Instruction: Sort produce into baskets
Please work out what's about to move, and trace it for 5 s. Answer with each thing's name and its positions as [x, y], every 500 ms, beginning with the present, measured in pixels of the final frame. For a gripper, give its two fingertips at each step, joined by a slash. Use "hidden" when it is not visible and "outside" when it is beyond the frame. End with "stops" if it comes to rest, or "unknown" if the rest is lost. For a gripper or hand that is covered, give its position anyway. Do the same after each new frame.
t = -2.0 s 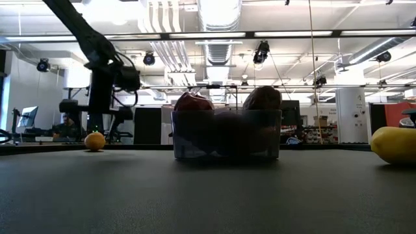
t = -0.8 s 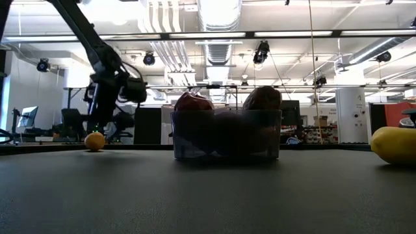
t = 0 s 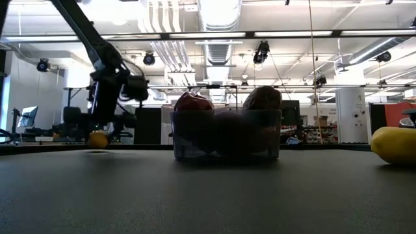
small orange: [98, 140] [113, 96] [0, 21] hidden hidden hidden hidden hidden hidden hidden hidden
yellow lemon: [398, 146] [398, 146] [398, 146] [398, 146] [398, 146] [398, 146] [340, 128] [281, 110] [222, 93] [138, 148] [152, 150]
left gripper: [87, 141]/[109, 140] [99, 95]/[124, 99] outside outside outside outside outside outside outside outside [0, 42]/[36, 55]
right gripper: outside outside outside outside [370, 0]/[341, 41] [415, 110]/[384, 107] [349, 101]/[344, 103] [282, 91]/[305, 99] [214, 81]/[265, 95] [124, 139]/[177, 138] [176, 0]/[188, 24]

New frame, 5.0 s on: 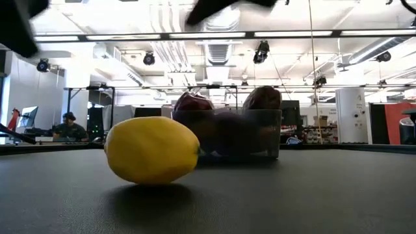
yellow lemon: [152, 150] [156, 153] [184, 152] [205, 158] [176, 114] [117, 25] hidden hidden hidden hidden hidden
left gripper: [0, 42]/[36, 55] [86, 100]/[154, 101] [136, 186]/[183, 160] [173, 208]/[200, 169] [162, 170]/[181, 133] [104, 53]/[133, 60] outside outside outside outside outside

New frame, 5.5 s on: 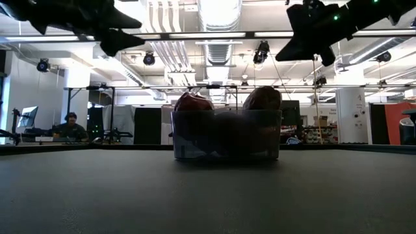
left gripper: [142, 25]/[146, 42] [128, 31]/[127, 47] [113, 21]/[118, 44] [105, 32]/[113, 54] [106, 48]/[113, 65] [107, 64]/[113, 77] [107, 69]/[114, 82] [108, 73]/[114, 86] [109, 78]/[115, 90] stops
right gripper: [275, 58]/[278, 60] [280, 56]/[282, 59] [290, 37]/[293, 40] [311, 41]/[313, 44] [316, 56]/[318, 59] [320, 71]/[322, 75] [321, 70]/[323, 74] [321, 69]/[323, 73] [321, 68]/[323, 72] [321, 68]/[323, 72] [323, 56]/[325, 60]

